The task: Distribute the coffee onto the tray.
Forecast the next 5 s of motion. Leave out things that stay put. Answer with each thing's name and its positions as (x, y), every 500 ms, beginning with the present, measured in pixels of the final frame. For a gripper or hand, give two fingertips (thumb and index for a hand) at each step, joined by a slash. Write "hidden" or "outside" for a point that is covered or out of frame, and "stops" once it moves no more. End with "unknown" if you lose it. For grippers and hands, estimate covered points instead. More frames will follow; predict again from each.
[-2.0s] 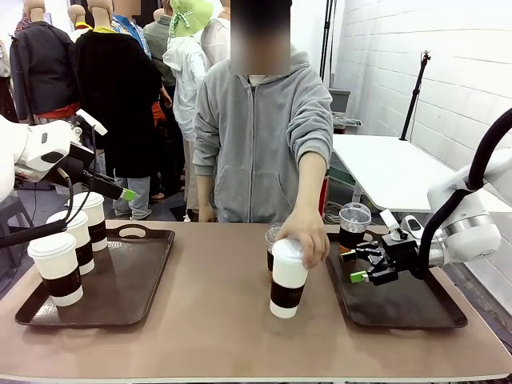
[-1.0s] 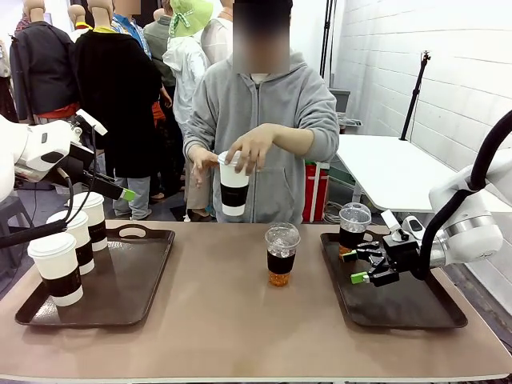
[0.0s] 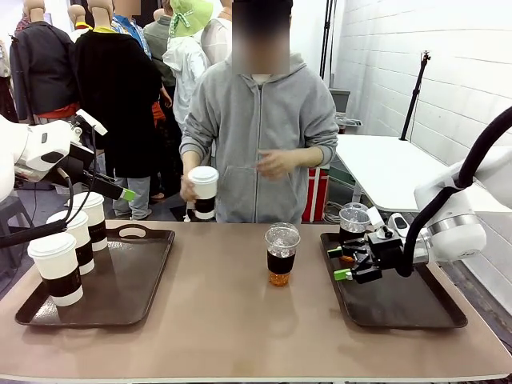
white lidded coffee cup with black sleeve: (204, 193) (147, 213) (124, 232) (122, 241) stops
right gripper: (335, 276)/(328, 254) (322, 274)/(319, 253) (310, 272)/(311, 251) (305, 272)/(306, 251) (302, 269)/(302, 249) (299, 266)/(298, 247) (292, 267)/(293, 248) (286, 266)/(288, 247) (282, 265)/(283, 247) (279, 263)/(281, 248) (277, 262)/(279, 248)
hand on the left: (197, 175)/(196, 196) (158, 201)/(132, 210) (142, 223)/(121, 222) (141, 234)/(122, 230) (174, 228)/(160, 229) (216, 220)/(209, 227) (222, 220)/(217, 228) (221, 222)/(216, 229) (219, 222)/(213, 230) (213, 222)/(207, 230) (207, 221)/(202, 229)
hand on the right: (259, 152)/(257, 167) (297, 210)/(303, 217) (304, 221)/(309, 227) (307, 221)/(313, 227) (310, 222)/(316, 228) (312, 224)/(318, 231) (312, 225)/(318, 232) (309, 225)/(315, 232) (303, 225)/(308, 232) (297, 226)/(302, 233) (292, 227)/(297, 234)

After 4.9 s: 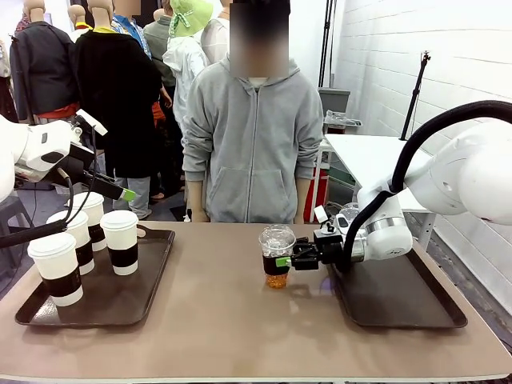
clear iced coffee cup with black sleeve: (277, 256) (278, 251) (311, 254) (357, 259) (359, 262) (366, 265) (376, 270) (377, 276) (378, 278) stops
right gripper: (277, 262)/(278, 249) (279, 259)/(280, 245) (314, 263)/(311, 247) (360, 269)/(354, 252) (363, 271)/(358, 254) (369, 274)/(364, 258) (379, 279)/(373, 262) (380, 285)/(374, 268) (381, 287)/(375, 269) (381, 289)/(376, 269) (385, 289)/(380, 268)

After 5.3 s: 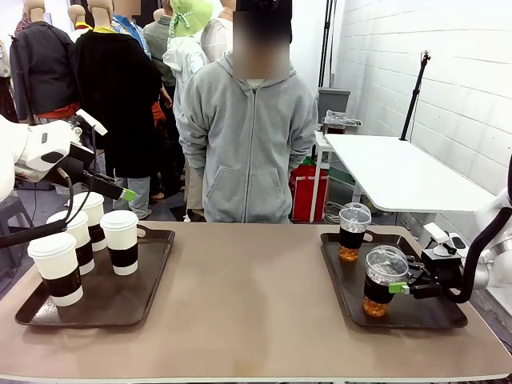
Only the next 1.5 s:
right gripper: (390, 288)/(385, 266) (406, 289)/(399, 269) (415, 292)/(405, 273) (416, 293)/(406, 274)

